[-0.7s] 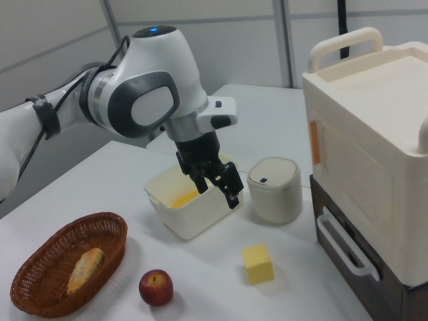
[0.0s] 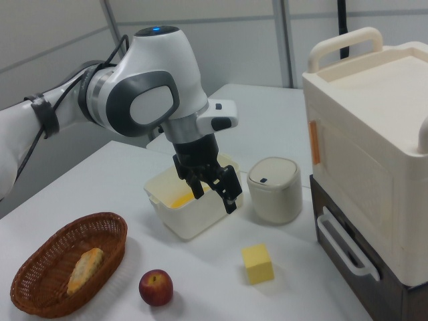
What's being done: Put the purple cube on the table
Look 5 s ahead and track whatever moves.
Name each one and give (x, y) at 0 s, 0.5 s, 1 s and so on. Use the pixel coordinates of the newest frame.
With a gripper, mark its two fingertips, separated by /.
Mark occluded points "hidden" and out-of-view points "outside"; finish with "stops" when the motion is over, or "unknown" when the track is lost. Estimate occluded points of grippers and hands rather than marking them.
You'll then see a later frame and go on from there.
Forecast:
gripper: (231, 211)/(202, 198) (224, 223)/(194, 209) (243, 265)/(211, 245) outside/(228, 317) outside outside outside outside outside outside outside

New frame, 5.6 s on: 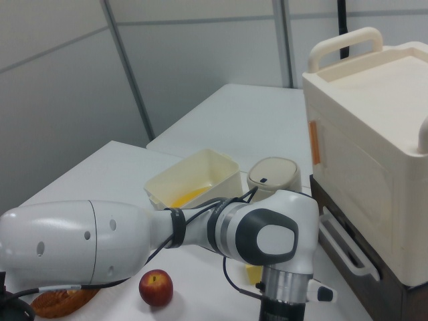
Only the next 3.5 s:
purple cube: hidden hidden hidden (236, 310) (234, 306) (233, 302) (231, 297) (231, 297)
gripper: outside outside outside (250, 316)/(228, 309) (240, 273)/(223, 265) (239, 263)/(211, 250) (240, 247)/(210, 234) (227, 210)/(196, 199)

